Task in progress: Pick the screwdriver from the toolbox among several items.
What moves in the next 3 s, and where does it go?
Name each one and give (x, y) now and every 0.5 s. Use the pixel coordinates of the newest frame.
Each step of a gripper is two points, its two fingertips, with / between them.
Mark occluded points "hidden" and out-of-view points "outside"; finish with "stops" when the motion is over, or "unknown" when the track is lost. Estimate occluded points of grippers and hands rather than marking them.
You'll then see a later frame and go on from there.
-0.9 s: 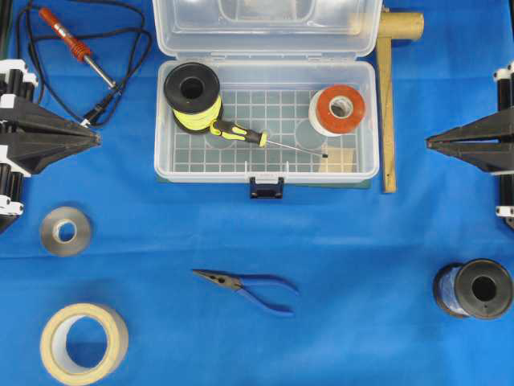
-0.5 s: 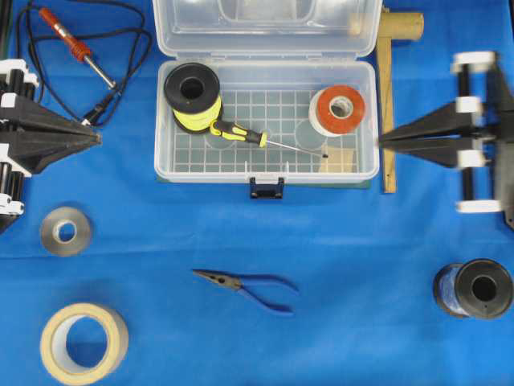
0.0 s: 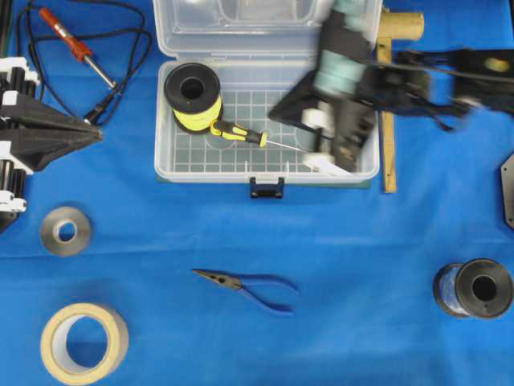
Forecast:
yellow and black screwdriver: (265, 140) (265, 140) (269, 138) (273, 150) (272, 229) (262, 257) (259, 261)
robot's right gripper: (270, 119)/(273, 109) (242, 138)/(262, 103) (242, 143)/(254, 122) (254, 128)/(264, 112) (247, 226)/(256, 205) (230, 263)/(238, 244) (228, 276)/(245, 233)

